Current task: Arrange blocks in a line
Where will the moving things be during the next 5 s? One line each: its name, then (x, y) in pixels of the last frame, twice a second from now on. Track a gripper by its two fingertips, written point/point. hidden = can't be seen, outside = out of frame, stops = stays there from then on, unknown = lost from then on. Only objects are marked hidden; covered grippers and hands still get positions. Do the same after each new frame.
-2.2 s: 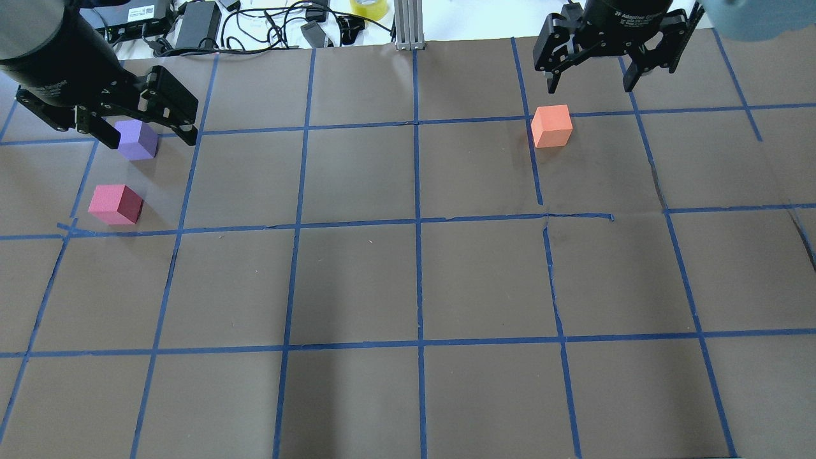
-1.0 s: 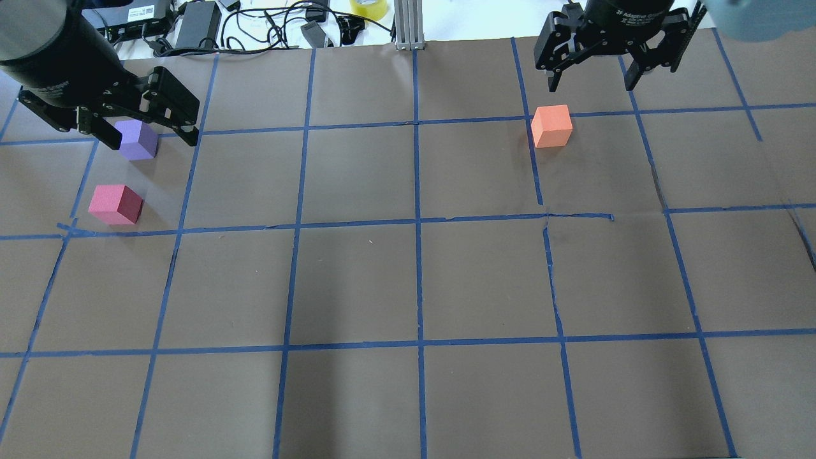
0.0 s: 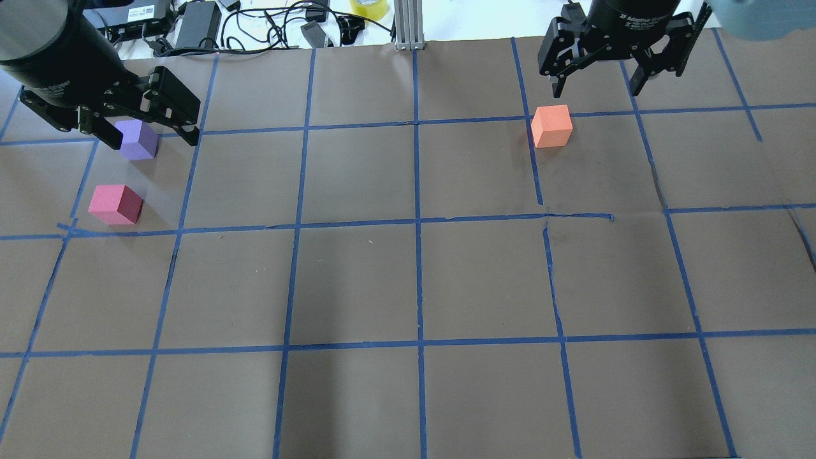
orange block: (551, 126) (551, 126) (551, 126) (551, 126) (550, 125) (545, 118) (540, 112) (488, 109) (427, 127) (411, 134) (407, 137)
robot's right gripper: (559, 92)/(630, 90) (566, 96)/(634, 95) (562, 90)/(620, 88) (540, 100)/(586, 98) (532, 121)/(575, 119) (532, 126)/(570, 124) (535, 113)/(562, 113) (478, 101)/(505, 104) (415, 123)/(442, 126) (394, 135)/(420, 135) (396, 134)/(422, 132)

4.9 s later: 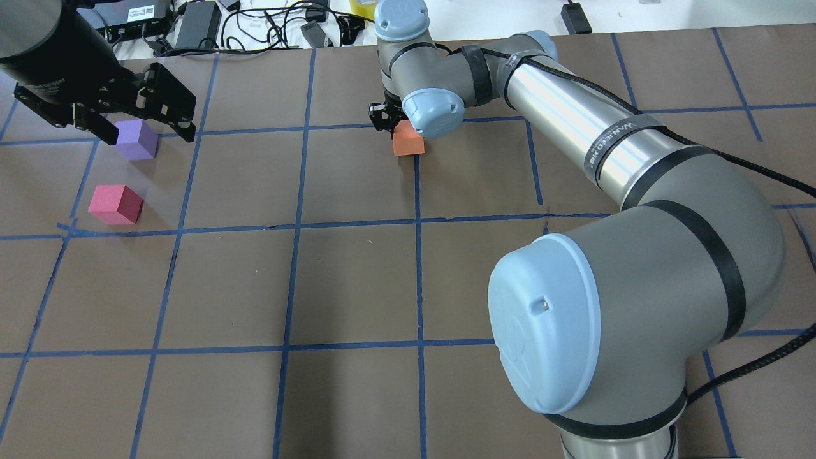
orange block: (408, 136) (402, 139) (402, 138) (402, 138) (402, 138) (402, 138) (402, 138) (402, 138) (402, 138) (402, 138) (373, 122)
robot's left gripper: (121, 139)/(191, 135) (117, 132)/(188, 129) (122, 127)/(190, 125) (120, 109)/(185, 109) (170, 120)/(226, 108) (266, 107)/(310, 100) (338, 115)/(380, 110) (369, 117)/(411, 107) (376, 132)/(417, 127) (381, 142)/(419, 140) (385, 140)/(410, 138)
robot's right gripper: (398, 134)/(424, 132) (392, 137)/(418, 136) (387, 133)/(422, 132) (381, 108)/(427, 110) (448, 59)/(502, 63) (552, 48)/(616, 46) (572, 88)/(640, 85) (573, 110)/(641, 110) (573, 125)/(644, 125) (576, 134)/(648, 135) (575, 134)/(646, 135)

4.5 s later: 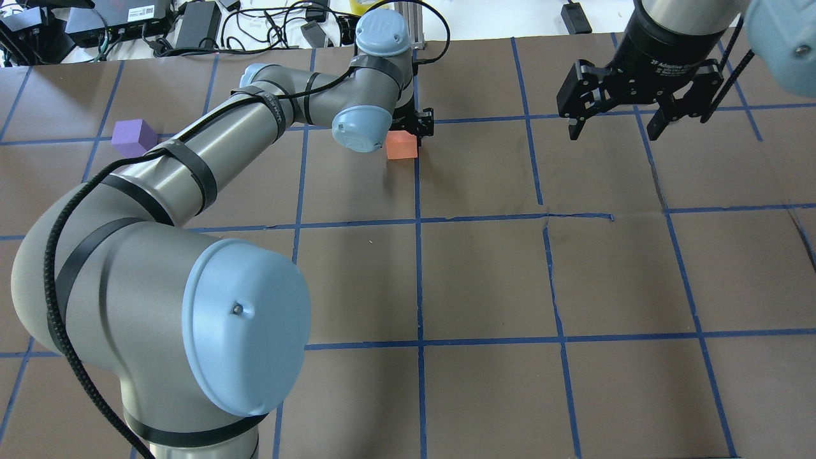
orange block: (402, 138) (371, 121) (305, 103) (176, 107) (128, 129) (118, 143) (116, 145) (110, 148) (108, 152) (113, 160) (119, 168)
robot's left gripper: (382, 143)/(418, 141) (384, 139)/(409, 137) (298, 105)/(322, 101) (160, 108)/(187, 104) (106, 145)/(130, 141) (109, 150)/(132, 148) (110, 151)/(133, 149) (100, 156)/(123, 154) (99, 159)/(122, 158) (107, 171)/(129, 169) (110, 175)/(132, 173)

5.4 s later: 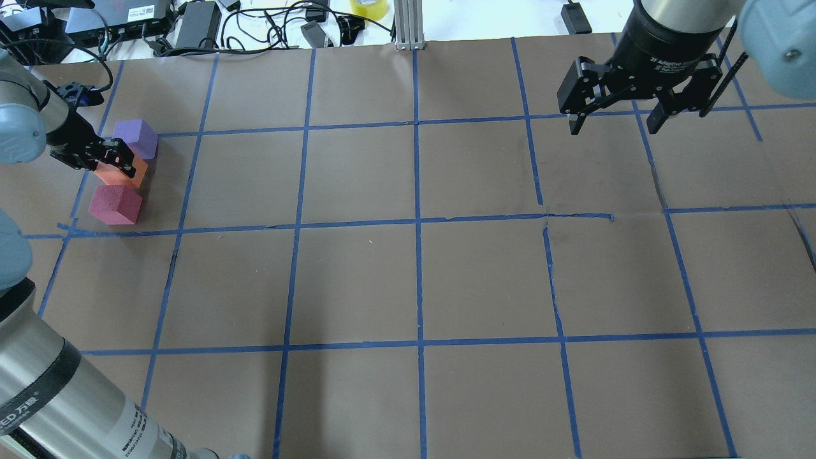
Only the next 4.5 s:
robot's left gripper: (112, 176)/(134, 175) (113, 178)/(135, 176) (115, 180)/(137, 178) (109, 179)/(140, 177) (93, 170)/(133, 167) (64, 145)/(109, 143) (103, 106)/(160, 102) (165, 97)/(229, 85) (180, 112)/(246, 98) (172, 119)/(239, 105)

